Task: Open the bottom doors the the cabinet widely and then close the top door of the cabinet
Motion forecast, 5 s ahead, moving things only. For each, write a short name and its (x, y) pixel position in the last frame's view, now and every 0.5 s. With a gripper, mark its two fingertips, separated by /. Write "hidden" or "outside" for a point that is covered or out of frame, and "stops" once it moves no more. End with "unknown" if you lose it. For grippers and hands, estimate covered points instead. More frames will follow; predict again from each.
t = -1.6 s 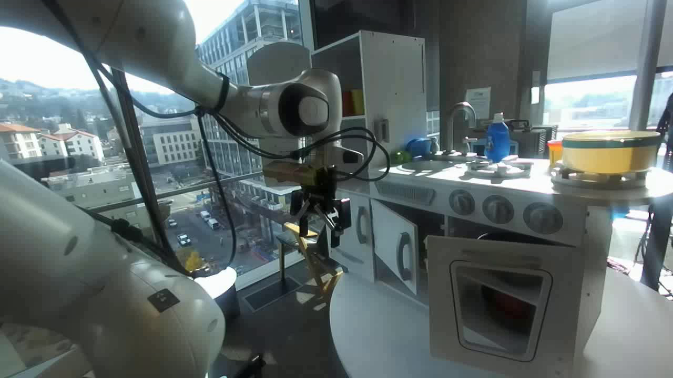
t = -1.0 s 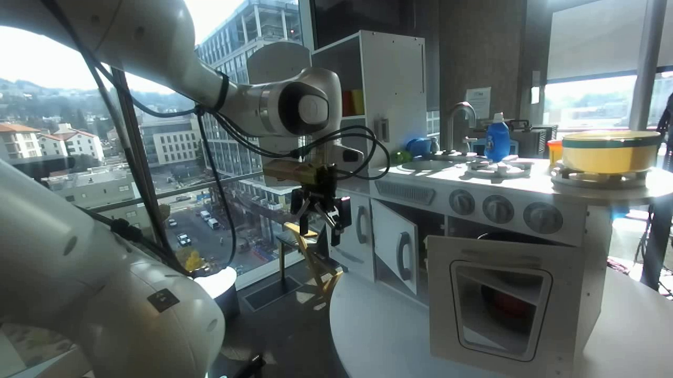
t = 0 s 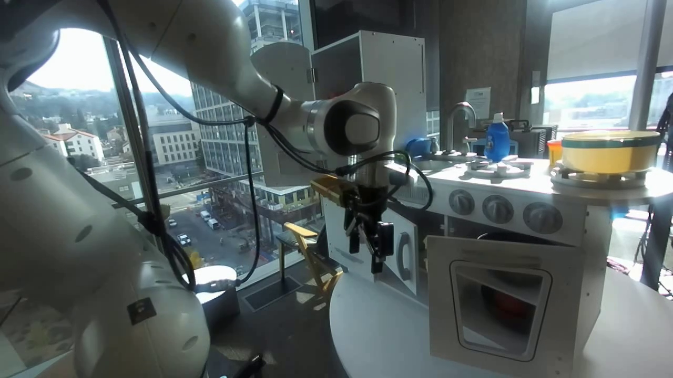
white oven door with window: (503, 305) (503, 305) (503, 305) (506, 312) (508, 318) (515, 324) (521, 329) (519, 328) (514, 325) (510, 322) (508, 319)
gripper: (378, 272)/(356, 255) (400, 245)/(388, 222) (425, 259)/(424, 234) (451, 271)/(455, 245) (460, 270)/(465, 250) (432, 230)/(431, 213) (379, 222)/(375, 206) (384, 230)/(367, 217) (402, 205)/(374, 203) (421, 212)/(388, 218) (414, 226)/(380, 231)

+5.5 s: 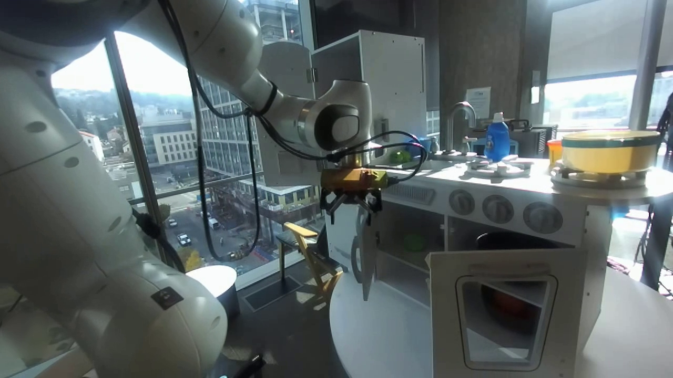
small white cabinet door with gray handle: (367, 248) (338, 238) stops
gripper: (368, 225)/(335, 224) (335, 216)/(302, 212) (317, 190)/(289, 185) (314, 174)/(290, 167) (306, 167)/(282, 160) (274, 172)/(250, 163) (241, 151)/(220, 144) (247, 135)/(231, 131) (243, 116)/(228, 113) (240, 117)/(225, 114) (231, 112)/(216, 111)

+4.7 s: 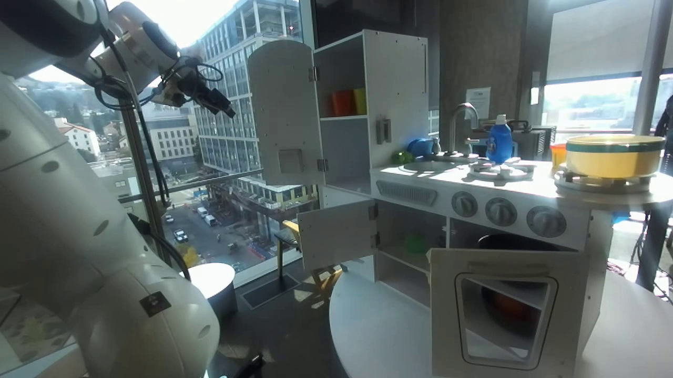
gripper: (233, 116)/(218, 113) (239, 110)/(224, 111) (246, 104)/(232, 106) (242, 107)/(229, 108) (243, 108)/(232, 109) (258, 102)/(249, 104) (266, 99)/(257, 102) (264, 87)/(256, 92) (260, 82)/(252, 88) (259, 88)/(251, 95) (264, 91)/(257, 98)

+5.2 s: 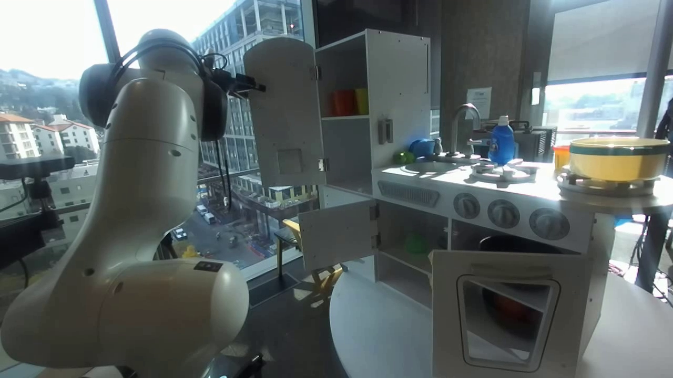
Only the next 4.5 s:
tall white arched door: (285, 113) (282, 113) (282, 113) (287, 113) (292, 113) (297, 114) (302, 114) (298, 113) (308, 114) (328, 115)
gripper: (265, 89)/(258, 97) (256, 75)/(252, 87) (246, 87)/(243, 101) (260, 87)/(261, 102) (275, 88)/(277, 106) (286, 96)/(291, 112) (295, 100)/(298, 111) (277, 89)/(282, 100) (286, 79)/(297, 92) (318, 77)/(328, 89)

